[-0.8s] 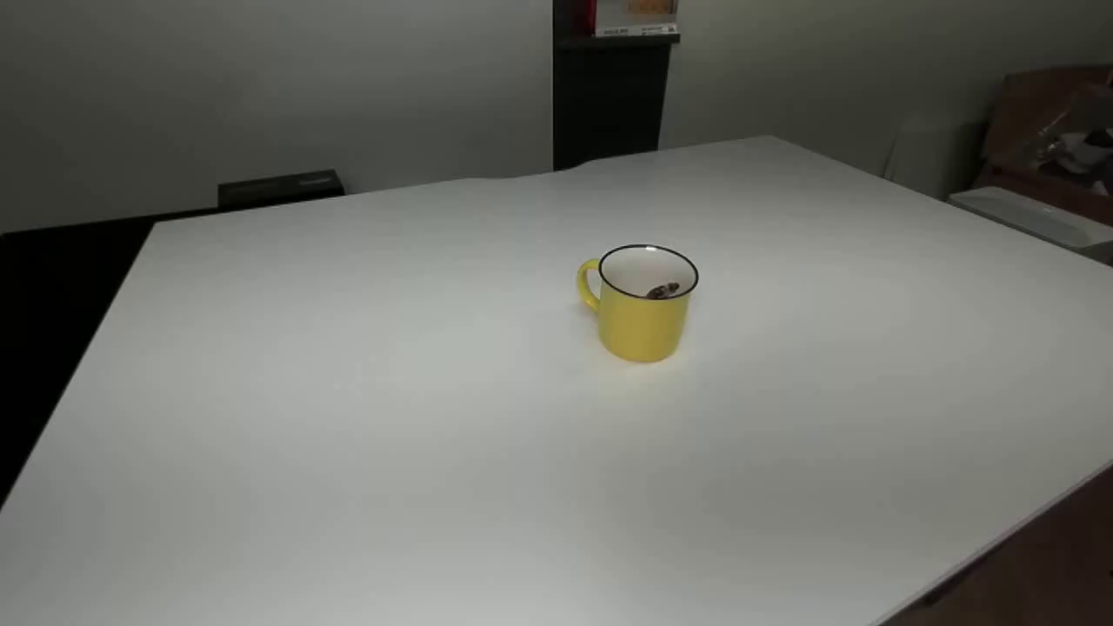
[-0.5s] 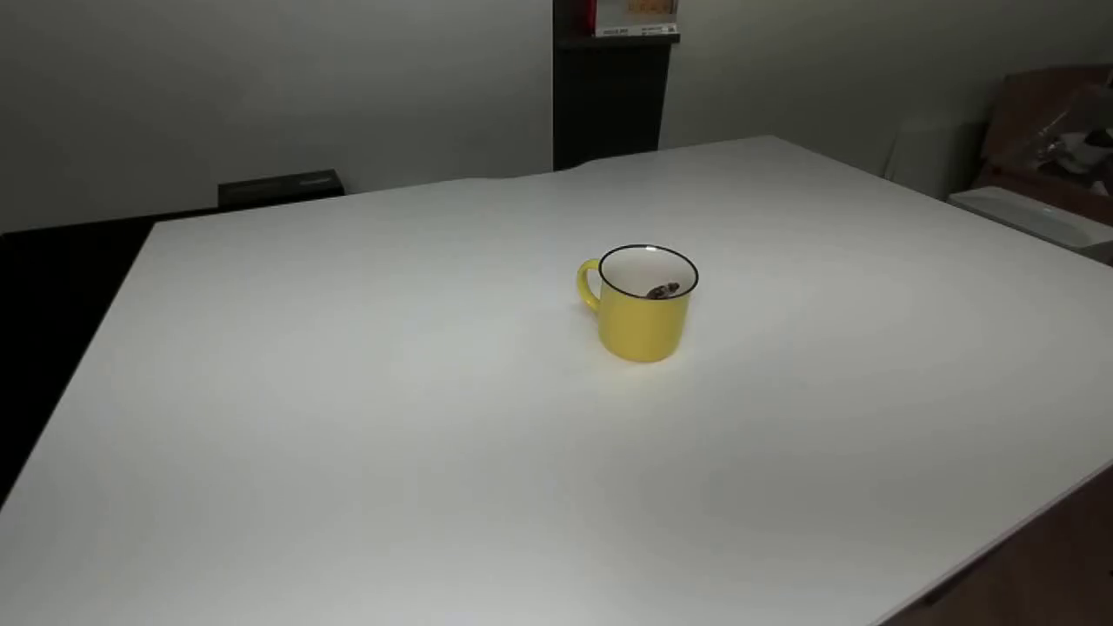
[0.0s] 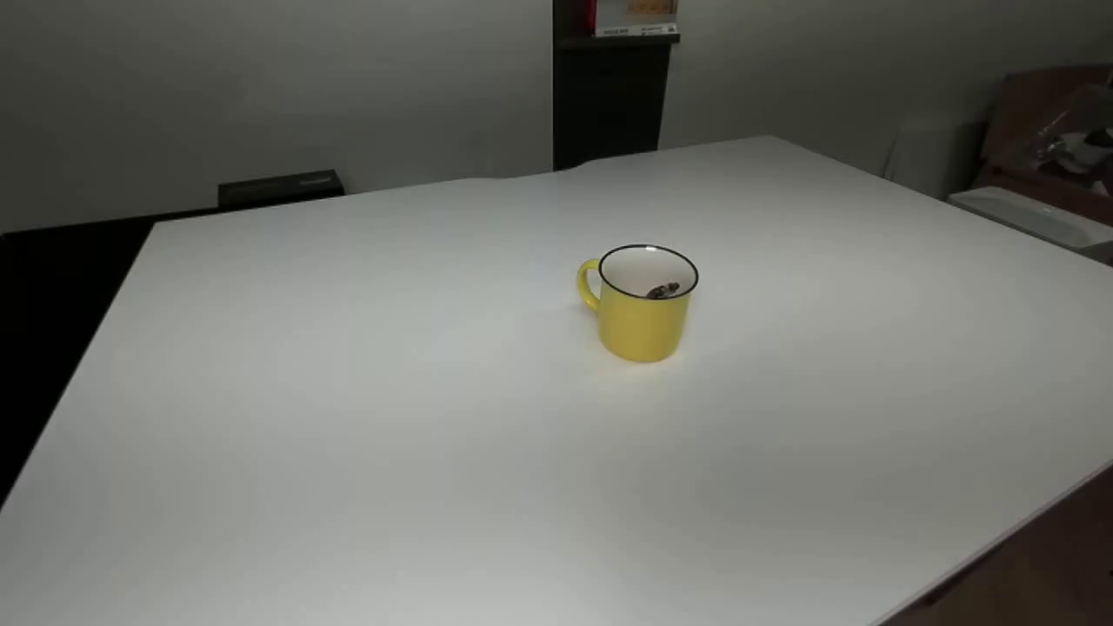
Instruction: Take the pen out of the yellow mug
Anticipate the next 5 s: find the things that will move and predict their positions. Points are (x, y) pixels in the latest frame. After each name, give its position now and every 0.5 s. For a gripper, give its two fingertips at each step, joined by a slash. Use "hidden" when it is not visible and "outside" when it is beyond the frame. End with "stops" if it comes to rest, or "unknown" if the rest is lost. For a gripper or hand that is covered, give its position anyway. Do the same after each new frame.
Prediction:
black and clear pen: (647, 306) (647, 306) (647, 306) (647, 306) (647, 306) (647, 306) (647, 306) (646, 306) (626, 308) (651, 234) (677, 159)
yellow mug: (642, 303) (642, 303) (642, 303) (642, 303) (642, 303) (642, 303) (642, 303) (640, 303) (614, 303) stops
black robot gripper: outside outside (732, 50)/(847, 24) (719, 115)/(827, 83) (701, 166)/(803, 131) (675, 208)/(771, 176) (646, 276)/(728, 249) (637, 306)/(688, 288) (638, 303)/(656, 299) (667, 223)/(687, 219) (695, 143)/(719, 139)

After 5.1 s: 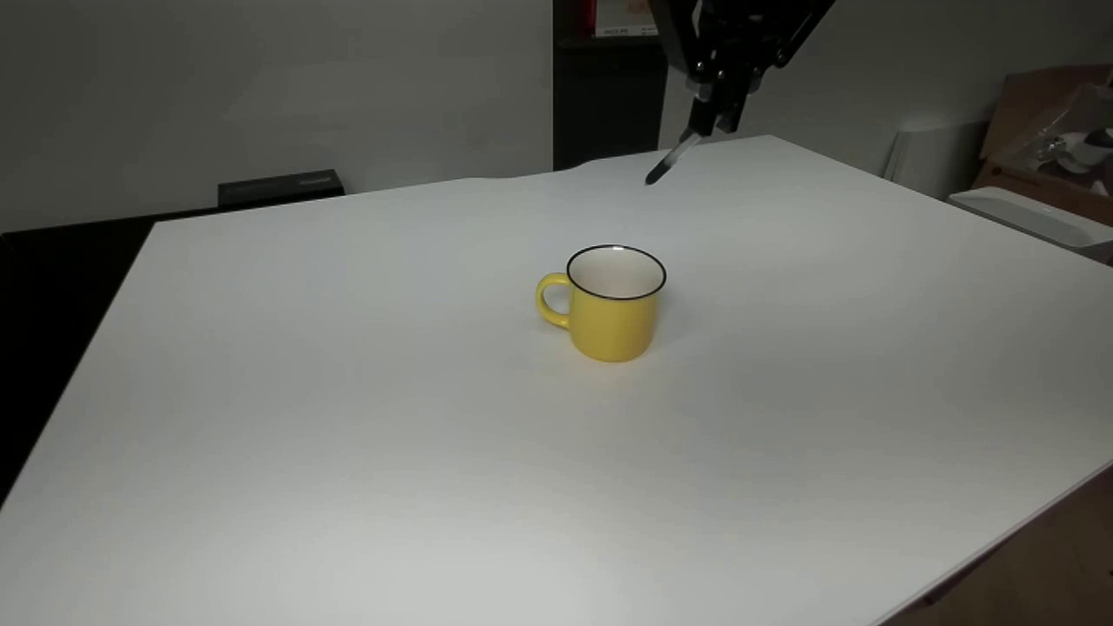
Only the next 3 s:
black and clear pen: (680, 150) (693, 140) (647, 237) (667, 227) (677, 241) (682, 267) (688, 292)
black robot gripper: (699, 132)/(723, 129) (713, 138)/(732, 133) (666, 247)/(682, 245) (691, 236)/(705, 236) (700, 251)/(714, 252) (701, 278)/(715, 281) (702, 304)/(716, 309)

